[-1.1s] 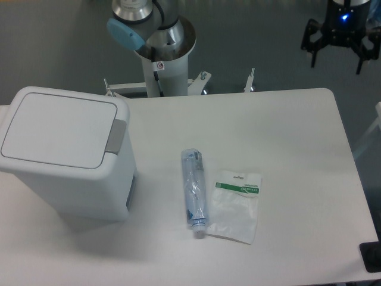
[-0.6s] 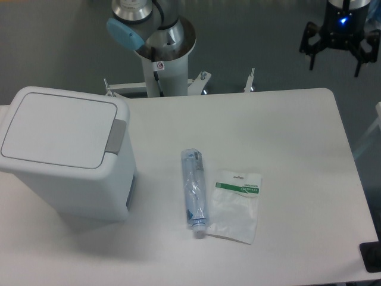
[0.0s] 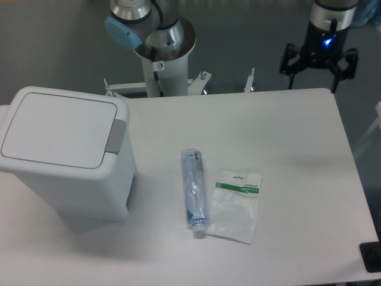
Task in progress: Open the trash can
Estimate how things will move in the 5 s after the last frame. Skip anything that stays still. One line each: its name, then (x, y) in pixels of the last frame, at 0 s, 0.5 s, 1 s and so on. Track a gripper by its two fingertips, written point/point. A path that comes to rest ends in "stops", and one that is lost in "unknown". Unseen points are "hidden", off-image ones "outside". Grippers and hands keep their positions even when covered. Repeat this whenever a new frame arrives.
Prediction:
white trash can lid: (59, 130) (59, 130) (59, 130) (59, 130) (59, 130) (59, 130) (59, 130) (59, 130) (59, 130) (43, 118) (27, 105)
gripper: (339, 77)/(298, 74) (292, 104)/(254, 103) (235, 126)/(196, 121) (191, 129)/(150, 119) (172, 133)/(129, 120) (171, 135)/(130, 123) (171, 136)/(130, 124) (170, 138)/(129, 126) stops

